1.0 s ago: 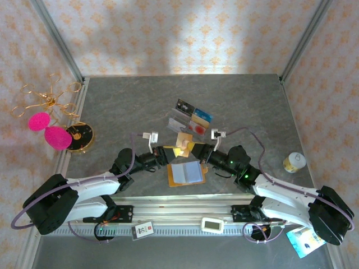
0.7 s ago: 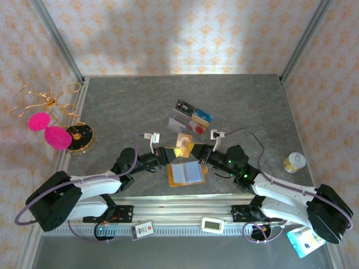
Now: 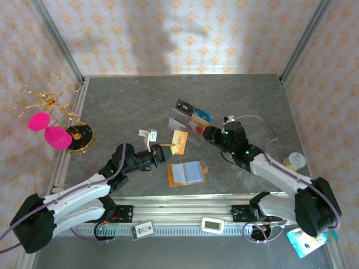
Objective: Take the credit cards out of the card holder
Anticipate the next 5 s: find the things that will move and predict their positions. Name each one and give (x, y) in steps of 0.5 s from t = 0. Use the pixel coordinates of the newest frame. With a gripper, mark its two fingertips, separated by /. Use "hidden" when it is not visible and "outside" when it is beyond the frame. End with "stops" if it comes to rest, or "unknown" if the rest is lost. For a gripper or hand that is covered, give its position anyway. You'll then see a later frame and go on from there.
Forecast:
orange credit card: (179, 142) (171, 140) (170, 141) (170, 141) (170, 142) (171, 142) (175, 138) (186, 121) (191, 122) hidden hidden
clear acrylic card stand: (190, 122) (190, 122) (190, 122) (189, 122) (184, 125) (181, 129) stops
robot's left gripper: (176, 147)/(176, 147) (168, 145)/(168, 145) (168, 146)/(168, 146) (168, 146)/(168, 146) (168, 148)/(168, 148) (168, 148)/(168, 148) (171, 145)/(171, 145) (181, 124)/(181, 124) (188, 119)/(188, 119) (186, 124)/(186, 124) (187, 124)/(187, 124)
robot's right gripper: (204, 130)/(210, 133) (204, 135)/(211, 139) (200, 137)/(208, 141) (200, 138)/(206, 141) (198, 138)/(201, 138) (198, 140)/(202, 139) (197, 132)/(204, 131) (220, 130)/(227, 132) (221, 130)/(227, 132) stops

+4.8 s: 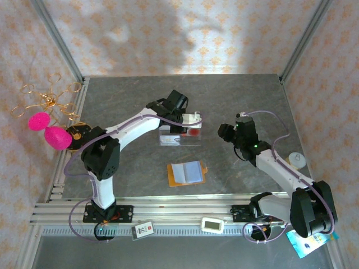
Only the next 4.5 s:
robot's left gripper: (187, 125)/(187, 125) (188, 121)/(188, 121) (187, 117)/(188, 122) (188, 101)/(192, 112) (141, 104)/(163, 111) (100, 124)/(120, 121) (99, 125)/(119, 120) (97, 129)/(116, 123) stops
robot's right gripper: (222, 128)/(228, 131) (222, 128)/(228, 130) (222, 128)/(228, 130) (218, 127)/(229, 131) (225, 117)/(241, 127) (231, 119)/(245, 131) (236, 116)/(252, 126) (246, 120)/(266, 127) stops

